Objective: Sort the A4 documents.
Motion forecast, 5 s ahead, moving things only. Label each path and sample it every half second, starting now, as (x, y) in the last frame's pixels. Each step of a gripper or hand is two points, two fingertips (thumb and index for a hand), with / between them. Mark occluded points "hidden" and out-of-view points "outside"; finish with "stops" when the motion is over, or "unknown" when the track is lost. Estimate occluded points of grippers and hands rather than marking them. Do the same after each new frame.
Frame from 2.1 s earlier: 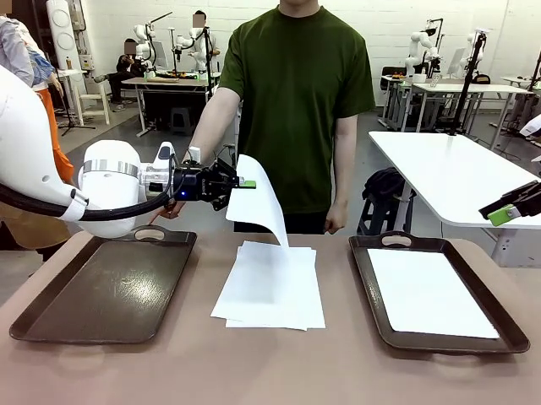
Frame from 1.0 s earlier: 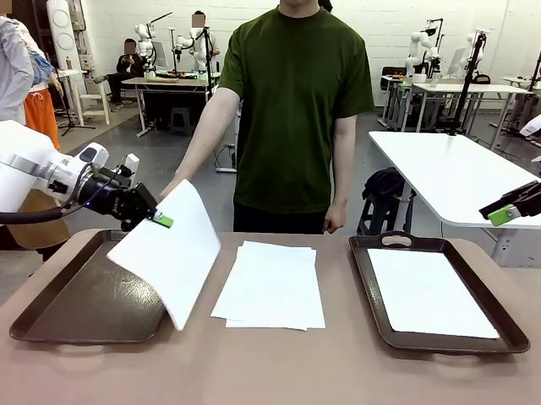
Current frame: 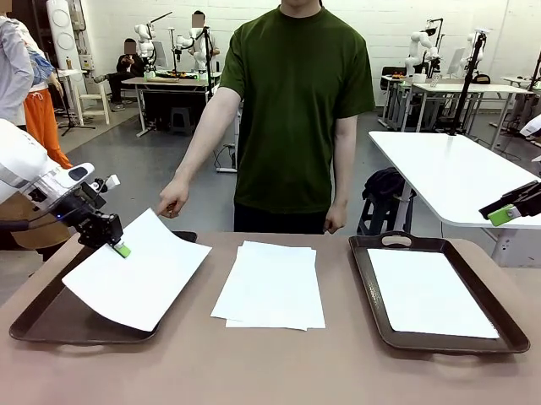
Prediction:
white A4 sheet: (135, 272) (127, 275) (126, 277) (126, 279) (127, 281) stops
hand on the left: (174, 213)/(149, 224) (174, 213)/(149, 224) (174, 213)/(149, 224) (174, 213)/(149, 224) (174, 213)/(154, 220) (174, 213)/(161, 215) (202, 212)/(193, 213) (240, 212)/(232, 213) (242, 214)/(234, 215) stops
robot's left gripper: (127, 255)/(127, 255) (112, 261)/(112, 261) (112, 261)/(111, 262) (119, 256)/(104, 264) (114, 254)/(87, 263) (113, 253)/(84, 262) (113, 253)/(84, 262) (113, 253)/(84, 262) (143, 213)/(118, 214) (148, 148)/(139, 148) (143, 163)/(143, 164)

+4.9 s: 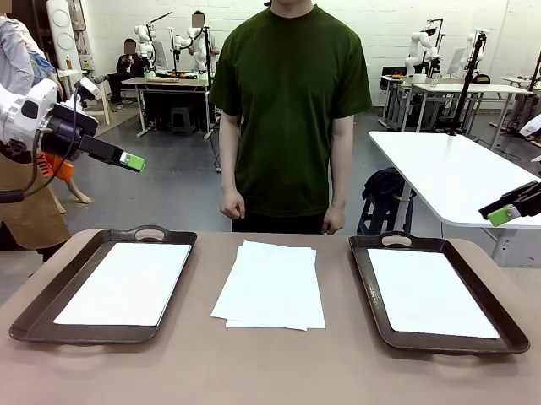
white A4 sheet: (270, 284) (270, 284) (270, 284) (270, 284) (269, 254) (267, 210) (268, 184) (270, 168) (277, 165) stops
hand on the left: (243, 216)/(236, 217) (242, 217)/(235, 218) (242, 225)/(233, 229) (248, 240)/(237, 247) (244, 221)/(236, 226) (233, 191)/(230, 198) (233, 174)/(236, 185) (237, 162)/(248, 178) (244, 156)/(254, 175) (195, 187)/(187, 205) (155, 212)/(134, 229)
hand on the right: (323, 232)/(330, 234) (320, 232)/(327, 234) (317, 233)/(326, 239) (311, 238)/(323, 253) (305, 220)/(314, 237) (298, 194)/(305, 203) (297, 182)/(298, 186) (304, 175)/(294, 181) (308, 174)/(298, 179) (303, 172)/(293, 178) (300, 172)/(292, 178)
robot's left gripper: (143, 164)/(143, 166) (146, 182)/(141, 171) (145, 192)/(139, 180) stops

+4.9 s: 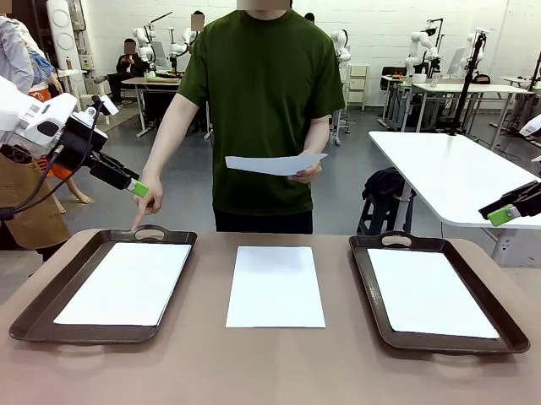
white A4 sheet: (276, 165) (275, 174) (274, 180) (272, 181) (268, 184) (265, 186) stops
hand on the left: (155, 212)/(134, 229) (158, 212)/(135, 228) (163, 211)/(137, 227) stops
hand on the right: (299, 171)/(289, 177) (303, 176)/(305, 179) (306, 178)/(315, 181) (305, 179)/(314, 182) (301, 180)/(310, 183) (298, 181)/(307, 183) stops
robot's left gripper: (145, 191)/(138, 180) (145, 191)/(138, 180) (145, 191)/(138, 180) (152, 191)/(143, 185) (181, 183)/(171, 193) (200, 169)/(192, 191) (211, 163)/(205, 189) (226, 162)/(220, 189) (235, 173)/(229, 200) (242, 169)/(237, 197) (247, 173)/(242, 193)

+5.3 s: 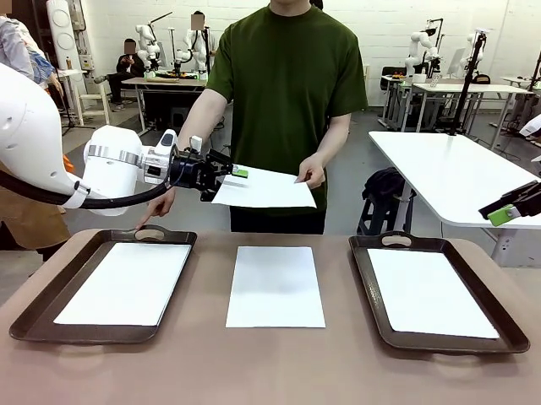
white A4 sheet: (264, 188) (264, 191) (263, 195) (259, 202) (253, 205) (246, 202) (226, 210) (184, 236) (142, 262) (130, 269) (119, 276)
hand on the right: (296, 181)/(306, 184) (296, 182)/(306, 185) (297, 183)/(305, 187) (299, 185)/(302, 191) (303, 193)/(306, 199) (314, 215)/(320, 219) (324, 231)/(330, 233) stops
robot's left gripper: (247, 177)/(245, 188) (248, 181)/(247, 185) (246, 182)/(246, 182) (246, 182)/(246, 182) (246, 182)/(246, 182) (246, 182)/(246, 182) (221, 182)/(221, 183) (166, 212)/(166, 213) (142, 237)/(142, 238) (113, 257)/(113, 257) (115, 259)/(114, 259)

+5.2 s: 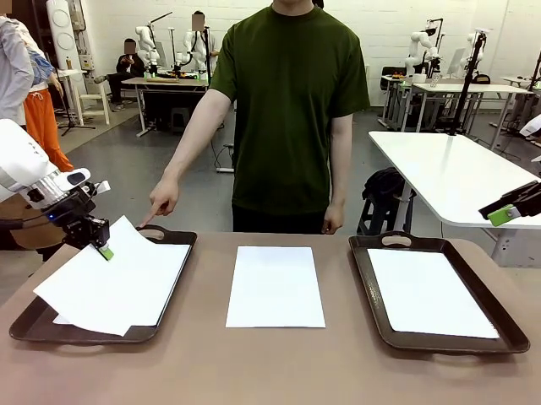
hand on the left: (168, 211)/(140, 227) (168, 211)/(140, 227) (167, 211)/(140, 226) (201, 213)/(191, 216) (221, 216)/(213, 218) (230, 217)/(223, 219) stops
robot's left gripper: (111, 258)/(106, 259) (112, 252)/(93, 259) (114, 251)/(86, 261) (109, 252)/(78, 262) (115, 240)/(84, 250) (111, 244)/(81, 254) (111, 244)/(81, 254) (111, 244)/(81, 254) (128, 212)/(101, 216) (118, 159)/(109, 163) (110, 190)/(104, 185)

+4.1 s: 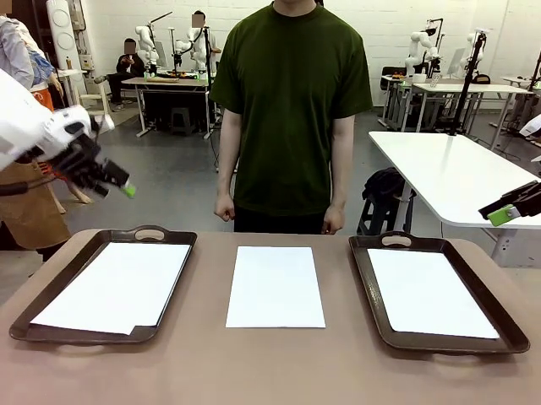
white A4 sheet: (276, 286) (276, 286) (276, 286) (276, 286) (276, 286) (276, 286) (272, 248) (269, 209) (261, 175) (259, 161) (262, 158)
hand on the left: (233, 218)/(227, 220) (233, 218)/(227, 220) (231, 214)/(225, 217) (221, 196)/(218, 202) (226, 203)/(222, 211) (254, 246)/(243, 255) (248, 219)/(246, 231) (241, 192)/(250, 208) (228, 174)/(248, 188) (228, 172)/(250, 180) (231, 171)/(253, 179)
hand on the right: (323, 232)/(330, 234) (323, 232)/(330, 234) (323, 227)/(329, 229) (325, 200)/(326, 205) (320, 197)/(322, 208) (305, 230)/(315, 251) (298, 213)/(305, 229) (290, 197)/(295, 207) (293, 177)/(281, 190) (307, 172)/(285, 183) (311, 172)/(287, 182)
robot's left gripper: (131, 194)/(107, 195) (112, 164)/(106, 168) (113, 194)/(105, 187) (117, 199)/(108, 190) stops

